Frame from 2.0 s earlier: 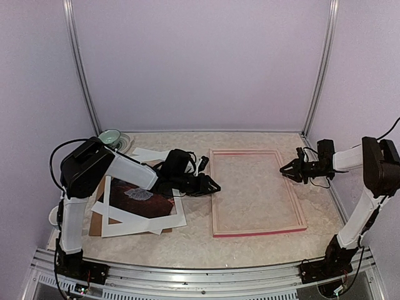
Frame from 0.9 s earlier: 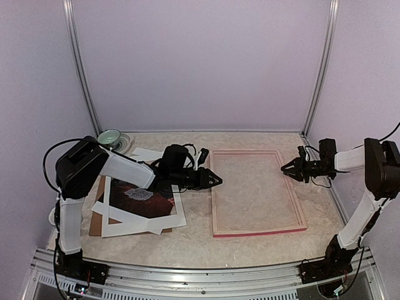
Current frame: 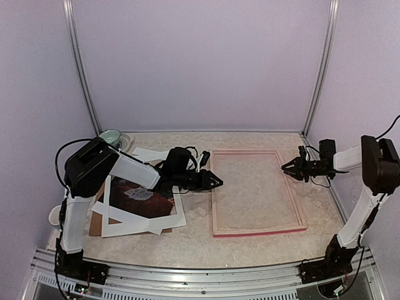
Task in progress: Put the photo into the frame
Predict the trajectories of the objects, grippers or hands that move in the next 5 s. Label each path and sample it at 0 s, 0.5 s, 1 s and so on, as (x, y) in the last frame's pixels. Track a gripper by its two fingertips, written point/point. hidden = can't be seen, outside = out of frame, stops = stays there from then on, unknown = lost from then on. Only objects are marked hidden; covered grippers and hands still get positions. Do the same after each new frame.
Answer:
robot's left gripper: (217, 185)/(222, 184) (218, 184)/(223, 183) (217, 186)/(224, 184) (216, 185)/(224, 183) (215, 185)/(224, 182) (206, 183)/(220, 178) (194, 181)/(211, 175) (196, 176)/(214, 171) (195, 179)/(213, 174) stops
robot's right gripper: (283, 168)/(284, 171) (284, 166)/(286, 169) (285, 168)/(287, 171) (286, 167)/(288, 170) (286, 166)/(288, 170) (287, 167)/(289, 170) (287, 169)/(290, 175) (291, 162)/(300, 168) (281, 172)/(293, 175) (281, 171)/(294, 173) (284, 169)/(297, 170)

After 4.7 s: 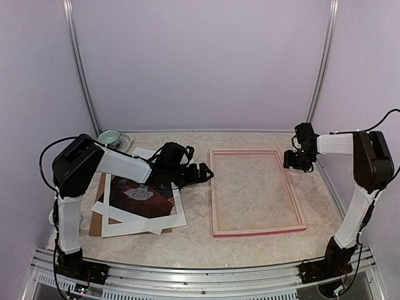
robot's left gripper: (195, 180)/(213, 175) (195, 180)/(213, 176) (197, 181)/(215, 176) (197, 178)/(215, 174) (196, 175)/(215, 172) (196, 149)/(217, 151) (195, 158)/(214, 164) (203, 173)/(221, 181) (197, 173)/(218, 182) (189, 169)/(212, 177) (190, 169)/(212, 176)
robot's right gripper: (284, 166)/(296, 167) (283, 172)/(296, 173) (281, 164)/(294, 165) (275, 151)/(290, 152) (263, 152)/(281, 151) (270, 157)/(290, 156) (275, 168)/(296, 167) (270, 171)/(291, 169) (238, 198)/(256, 194) (223, 219)/(239, 218) (227, 226)/(243, 224)

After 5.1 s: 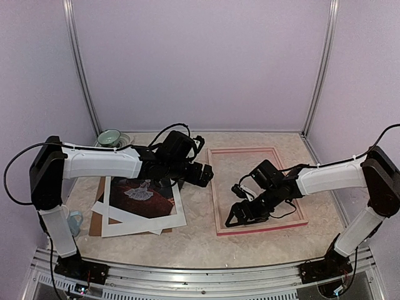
robot's left gripper: (190, 169)/(212, 176) (190, 169)/(212, 176) (189, 170)/(212, 177) (190, 170)/(212, 177) (188, 169)/(211, 176) (194, 157)/(216, 161) (192, 172)/(214, 176) (189, 175)/(212, 180) (188, 172)/(211, 177) (186, 170)/(208, 174) (166, 164)/(189, 165)
robot's right gripper: (227, 226)/(244, 224) (239, 224)/(260, 221) (255, 224)/(277, 221) (270, 219)/(294, 217) (271, 210)/(295, 210) (257, 151)/(280, 148) (250, 145)/(269, 140) (246, 148)/(265, 142) (246, 151)/(265, 145) (243, 147)/(262, 141) (258, 150)/(279, 149)

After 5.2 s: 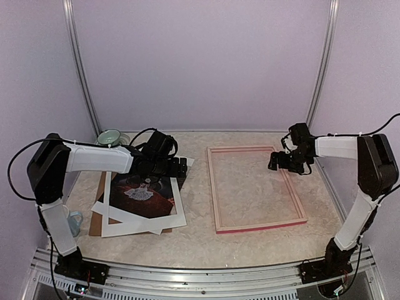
pink wooden picture frame: (252, 186) (252, 186) (246, 185) stops
clear glazing sheet: (252, 186) (252, 186) (246, 185) stops
robot's left gripper: (164, 168)/(186, 169) (154, 164)/(177, 162) (144, 168)/(166, 164) (149, 179)/(170, 174) (120, 170)/(138, 156) (108, 190)/(123, 174) (106, 198)/(121, 181) (107, 199)/(122, 182) stops
robot's right gripper: (268, 167)/(288, 170) (275, 176)/(294, 181) (269, 178)/(285, 185) (261, 166)/(281, 169) (191, 178)/(209, 176) (162, 186)/(181, 185) (165, 194)/(186, 194) (164, 199)/(185, 200) (163, 198)/(184, 200) (167, 191)/(184, 199) (168, 183)/(186, 189)

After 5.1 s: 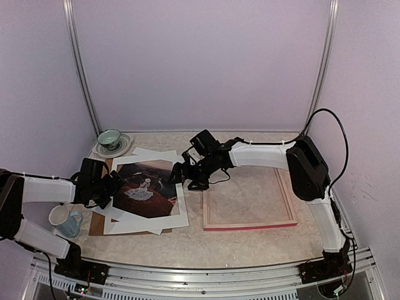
robot's right gripper: (169, 183)/(188, 189) (169, 186)/(188, 191) (165, 186)/(184, 192) (164, 186)/(182, 194) (170, 185)/(186, 197) (171, 181)/(185, 195) (173, 180)/(191, 189) (169, 180)/(187, 189) (166, 182)/(181, 194) (172, 184)/(184, 200) (172, 188)/(185, 203)

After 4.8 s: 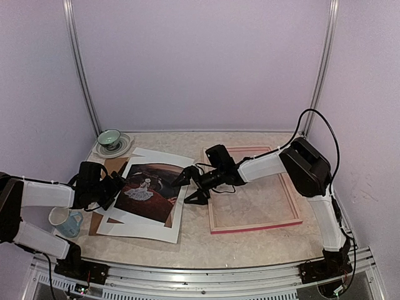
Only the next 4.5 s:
white mat border: (149, 197) (150, 199) (151, 200) (152, 201) (148, 201) (142, 203) stops
robot's left gripper: (114, 198)/(126, 180) (114, 198)/(126, 181) (116, 199)/(128, 181) (108, 197)/(120, 178) (108, 199)/(120, 180) (108, 199)/(121, 180) (104, 203)/(118, 185) (100, 201)/(115, 183) stops
robot's right gripper: (172, 186)/(185, 202) (178, 193)/(196, 204) (175, 209)/(195, 216) (173, 199)/(192, 206) (172, 184)/(191, 191) (163, 179)/(180, 187) (171, 184)/(189, 190) (167, 187)/(185, 193) (164, 189)/(182, 196) (160, 188)/(178, 197)

